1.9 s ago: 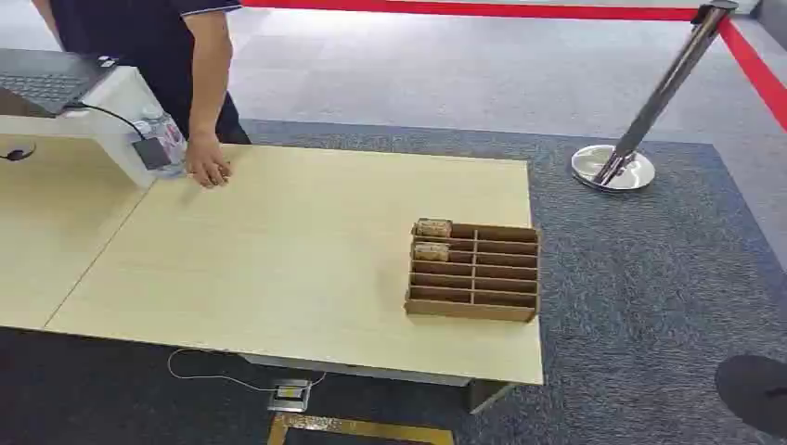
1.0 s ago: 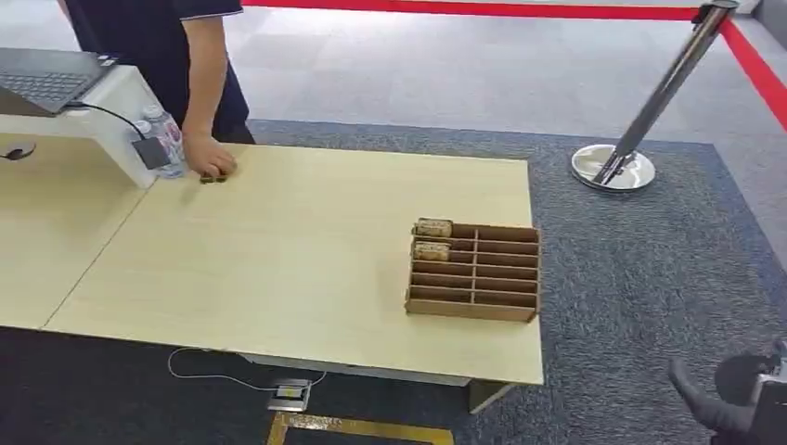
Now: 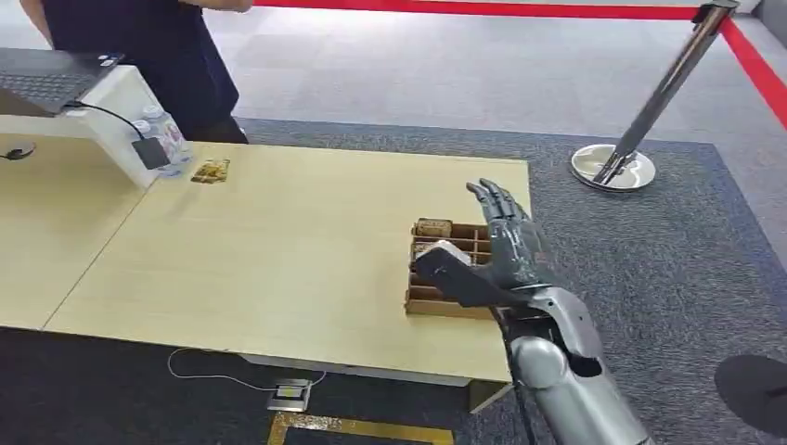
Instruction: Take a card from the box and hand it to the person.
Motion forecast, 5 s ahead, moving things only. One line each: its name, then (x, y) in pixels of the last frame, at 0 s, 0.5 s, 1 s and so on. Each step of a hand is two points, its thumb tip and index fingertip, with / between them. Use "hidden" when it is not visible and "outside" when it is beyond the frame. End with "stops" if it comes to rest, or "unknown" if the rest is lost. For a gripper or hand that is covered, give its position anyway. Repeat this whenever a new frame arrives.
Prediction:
right five-fingered robot hand: (443, 270)/(469, 186) (419, 259)/(445, 188) (413, 257)/(435, 192) (407, 258)/(424, 198) (407, 257)/(414, 218) (416, 251)/(417, 230) (418, 252)/(421, 232) (421, 253)/(426, 234) (424, 253)/(430, 237) stops

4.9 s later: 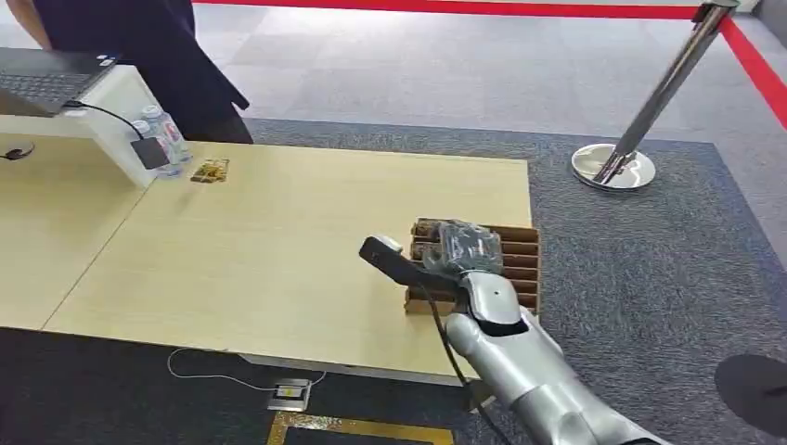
small tan printed card: (430, 253) (430, 253) (430, 253) (430, 253) (430, 251) (429, 250) (428, 248) (427, 246) (434, 228) (416, 177) (371, 132)
human hand on the left: outside outside outside outside outside (158, 51)/(163, 60) (224, 113)/(235, 120) (204, 124)/(218, 133) (200, 124)/(214, 134) (207, 119)/(221, 128) (266, 107)/(270, 127)
right five-fingered robot hand: (427, 252)/(433, 241) (432, 254)/(437, 243) (433, 254)/(439, 243) (432, 253)/(438, 243) (432, 251)/(436, 243) (432, 249)/(436, 242) (431, 247)/(435, 240) (427, 245)/(430, 237) (438, 216)/(439, 207) (427, 172)/(427, 163) (385, 136)/(383, 127)

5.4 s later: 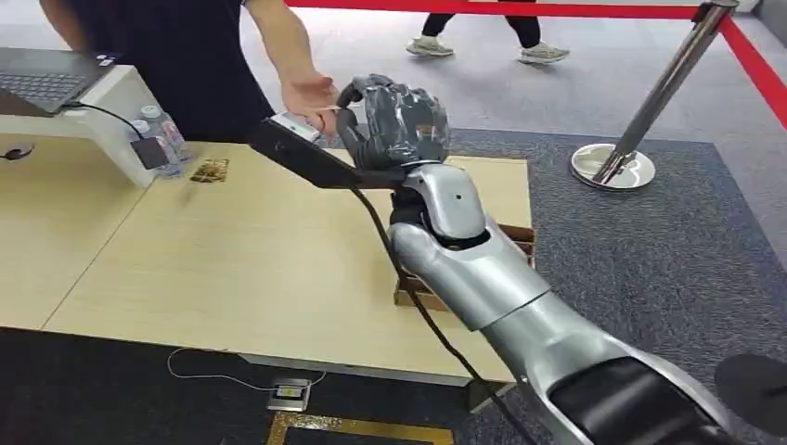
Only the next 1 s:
human hand on the left: (338, 95)/(331, 130) (327, 112)/(318, 131) (312, 136)/(303, 146)
right five-fingered robot hand: (343, 113)/(341, 103) (334, 139)/(342, 98) (323, 166)/(344, 85)

